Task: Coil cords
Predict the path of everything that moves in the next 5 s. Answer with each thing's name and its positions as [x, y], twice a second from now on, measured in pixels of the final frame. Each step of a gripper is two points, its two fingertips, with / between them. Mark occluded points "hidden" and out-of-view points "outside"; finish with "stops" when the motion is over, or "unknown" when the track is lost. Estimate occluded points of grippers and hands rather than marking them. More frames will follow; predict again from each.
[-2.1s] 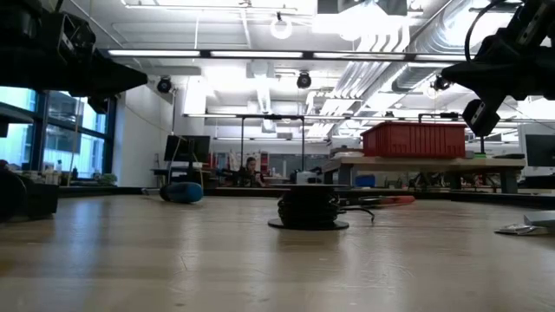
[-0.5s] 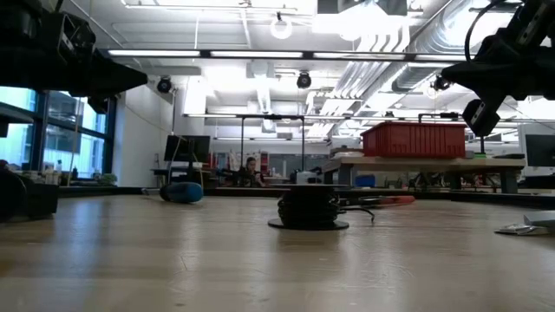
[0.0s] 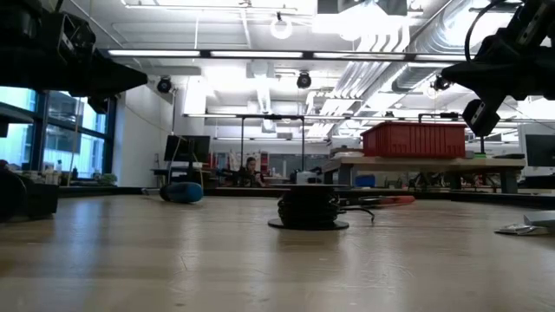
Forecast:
left gripper: [147, 76]/[147, 81] [147, 76]/[147, 81] [147, 76]/[147, 81] [147, 76]/[147, 81] [147, 76]/[147, 81] [147, 76]/[147, 81] [147, 76]/[147, 81] [147, 76]/[147, 81] [173, 51]/[172, 58] [199, 26]/[198, 34] [235, 59]/[225, 78]
right gripper: [441, 71]/[442, 76] [441, 71]/[442, 76] [441, 71]/[442, 76] [441, 71]/[442, 76] [441, 71]/[442, 76] [441, 71]/[442, 76] outside outside outside [398, 20]/[401, 24] [414, 44]/[418, 47]

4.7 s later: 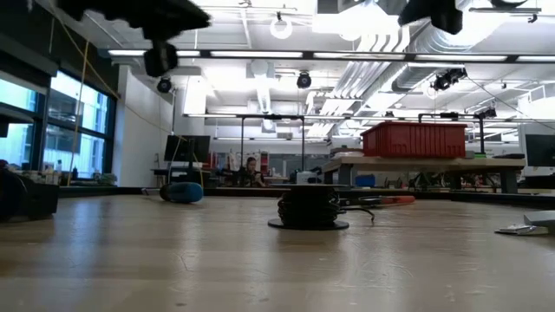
black cord spool: [308, 206] [308, 206] [308, 206] [338, 201] [336, 144] [290, 7] [286, 5] [282, 3] [282, 3] hidden hidden
black cord: [312, 207] [312, 207] [312, 207] [341, 202] [338, 144] [292, 4] [288, 3] [284, 2] [284, 2] hidden hidden
left gripper: [209, 16]/[208, 24] [252, 88]/[236, 114] [296, 159]/[264, 205] [333, 154]/[310, 189] [331, 144]/[324, 146] outside outside outside outside outside outside
right gripper: [398, 20]/[401, 24] [424, 60]/[429, 63] [450, 100]/[456, 101] [442, 94]/[448, 96] [426, 76]/[432, 78] outside outside outside outside outside outside

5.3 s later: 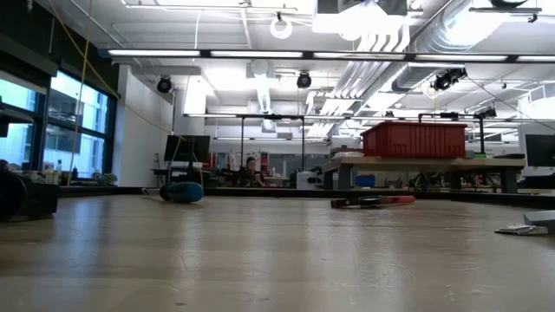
black cord spool: hidden hidden hidden hidden [315, 183] [456, 205] stops
black cord: hidden hidden hidden hidden [297, 164] [408, 168] [406, 182] [397, 177] stops
left gripper: outside outside outside outside [216, 21]/[212, 41] [238, 52]/[230, 77] [289, 71]/[279, 98] [340, 120]/[325, 146] [383, 149]/[360, 170] [396, 149]/[377, 166] [392, 154]/[383, 162]

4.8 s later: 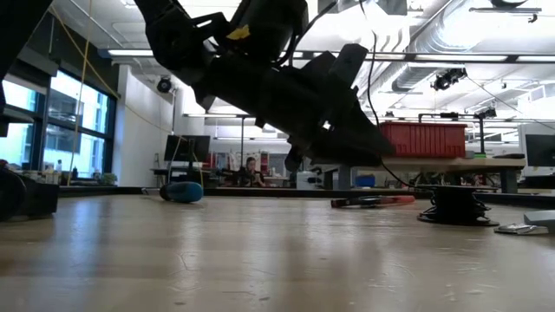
black cord spool: [456, 206] [462, 206] [330, 194] [282, 198] [296, 198] [326, 198] [326, 198] [326, 198] [326, 198] [328, 199] [315, 196]
black cord: [397, 177] [401, 177] [347, 130] [296, 112] [288, 114] [306, 128] [303, 120] [303, 117] [303, 116] [304, 118] [292, 115]
left gripper: [393, 153]/[380, 163] [390, 155]/[388, 161] [330, 75]/[329, 81] [301, 39]/[299, 44] outside outside outside outside outside outside outside
right gripper: outside outside outside outside outside [359, 49]/[356, 46] [339, 127]/[335, 117] [320, 141]/[315, 136] [314, 141]/[310, 136] [317, 136]/[313, 132] [318, 127]/[315, 124]

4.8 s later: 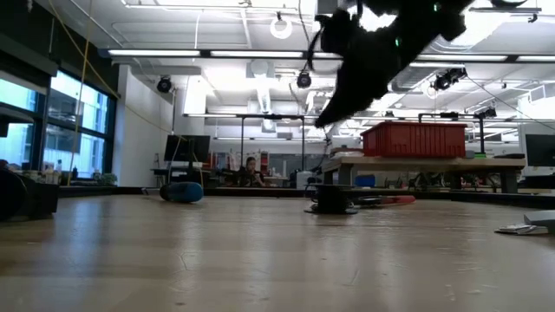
black cord spool: [332, 199] [288, 192] [261, 187] [299, 194] [336, 200] stops
black cord: [305, 119] [273, 111] [250, 105] [264, 109] [277, 113] [279, 113] [280, 114] [282, 114] stops
left gripper: outside outside [210, 9]/[197, 29] [201, 34]/[187, 61] [192, 59]/[177, 93] [250, 83]/[232, 113] [308, 106]/[287, 133] [367, 130]/[343, 153] [367, 146]/[347, 163] [362, 148]/[349, 158] [360, 144]/[357, 150]

